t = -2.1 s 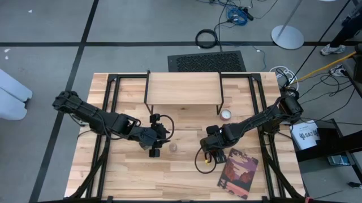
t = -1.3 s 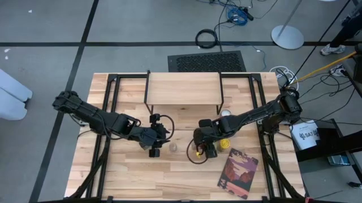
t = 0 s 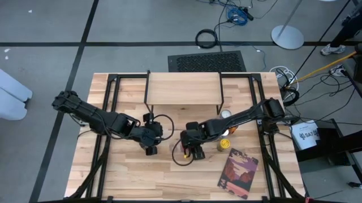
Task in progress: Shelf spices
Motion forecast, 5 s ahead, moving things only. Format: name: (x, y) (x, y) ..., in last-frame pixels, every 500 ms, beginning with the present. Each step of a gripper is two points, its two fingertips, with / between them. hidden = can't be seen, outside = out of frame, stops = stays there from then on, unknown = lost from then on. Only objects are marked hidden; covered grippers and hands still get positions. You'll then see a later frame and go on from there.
red-lidded spice container: (186, 147) (192, 146) (193, 145) (196, 144) hidden hidden hidden hidden hidden hidden hidden
robot's left gripper: (163, 131)/(163, 139) (162, 131)/(163, 139) (161, 133)/(162, 140) (159, 137)/(160, 144) (149, 140)/(150, 148) (144, 145)/(147, 153) (142, 139)/(147, 150) (142, 138)/(148, 149) (140, 138)/(146, 148) (142, 135)/(148, 145) (144, 137)/(149, 148)

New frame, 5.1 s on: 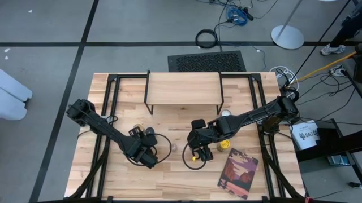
robot's left gripper: (144, 137)/(149, 148) (142, 137)/(148, 147) (143, 139)/(147, 146) (143, 143)/(145, 148) (147, 149)/(149, 154) (163, 143)/(164, 150) (177, 139)/(177, 145) (182, 141)/(182, 147) (180, 141)/(180, 147) (183, 140)/(183, 146) (184, 142)/(184, 148)
robot's right gripper: (195, 150)/(192, 139) (195, 150)/(192, 139) (195, 150)/(192, 139) (196, 150)/(193, 139) (198, 150)/(196, 138) (212, 155)/(208, 142) (219, 150)/(216, 136) stops

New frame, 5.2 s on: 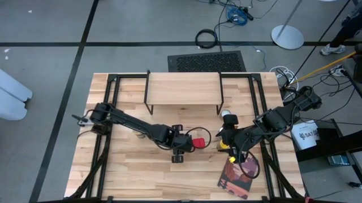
robot's left gripper: (184, 143)/(184, 148) (184, 143)/(184, 148) (185, 142)/(185, 148) (185, 142)/(185, 148) (184, 143)/(184, 149) (183, 141)/(184, 150) (176, 135)/(177, 145) (155, 127)/(156, 136) (148, 126)/(149, 135) (150, 126)/(151, 140) (151, 125)/(151, 138)

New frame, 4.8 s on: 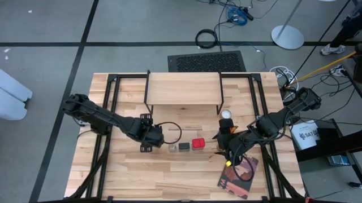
round black-capped herb jar: hidden hidden hidden hidden hidden hidden hidden hidden hidden (175, 135) (196, 134)
robot's left gripper: (151, 126)/(151, 139) (152, 126)/(152, 138) (152, 126)/(152, 137) (151, 125)/(151, 136) (149, 127)/(150, 138) (149, 128)/(150, 138) (151, 129)/(151, 137) (151, 130)/(151, 138) (157, 130)/(156, 139) (172, 127)/(170, 137) (192, 125)/(191, 136)
robot's right gripper: (215, 152)/(213, 139) (215, 152)/(213, 139) (215, 152)/(213, 139) (216, 152)/(213, 139) (216, 152)/(213, 140) (216, 152)/(213, 140) (216, 152)/(213, 139) (216, 152)/(213, 139) (217, 152)/(214, 139) (233, 144)/(232, 132) (238, 141)/(238, 129)

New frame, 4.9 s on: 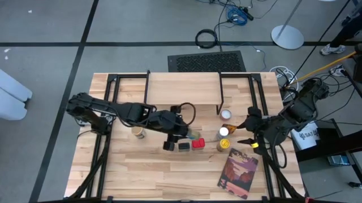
round black-capped herb jar: (192, 134) (209, 131) (210, 136) (212, 139) (212, 138) (212, 138) (212, 138) (212, 138) (213, 139) (214, 141) (214, 143)
robot's left gripper: (189, 126)/(187, 136) (205, 123)/(203, 134) (209, 129)/(207, 139) (211, 133)/(208, 143) (211, 132)/(208, 142) (212, 132)/(209, 143) (211, 132)/(209, 142) (212, 131)/(209, 143) (209, 129)/(206, 143) (188, 120)/(186, 134) (171, 122)/(170, 136)
robot's right gripper: (238, 141)/(238, 129) (237, 141)/(236, 129) (223, 143)/(225, 127) (211, 145)/(214, 130) (209, 146)/(211, 133) (207, 143)/(209, 132) (207, 142)/(208, 134) (207, 142)/(208, 134) (208, 142)/(209, 133) (208, 145)/(210, 136) (214, 149)/(215, 140)

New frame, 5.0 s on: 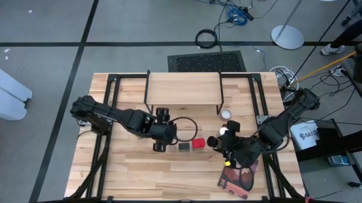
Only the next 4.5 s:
round black-capped herb jar: (214, 143) (215, 141) (215, 139) (211, 143) (209, 146) (208, 149) (207, 152) (207, 153) (207, 161) (207, 163)
robot's left gripper: (171, 122)/(170, 136) (166, 121)/(167, 135) (167, 123)/(167, 137) (172, 126)/(173, 140) (191, 138)/(189, 152) (194, 143)/(190, 156) (193, 143)/(189, 156) (192, 143)/(189, 156) (192, 143)/(188, 156) (191, 148)/(187, 161)
robot's right gripper: (214, 149)/(215, 140) (216, 148)/(218, 139) (209, 142)/(213, 134) (205, 147)/(209, 140) (205, 150)/(208, 143) (204, 153)/(207, 146) (203, 155)/(207, 148) (203, 156)/(206, 149) (203, 167)/(205, 158) (203, 169)/(205, 161)

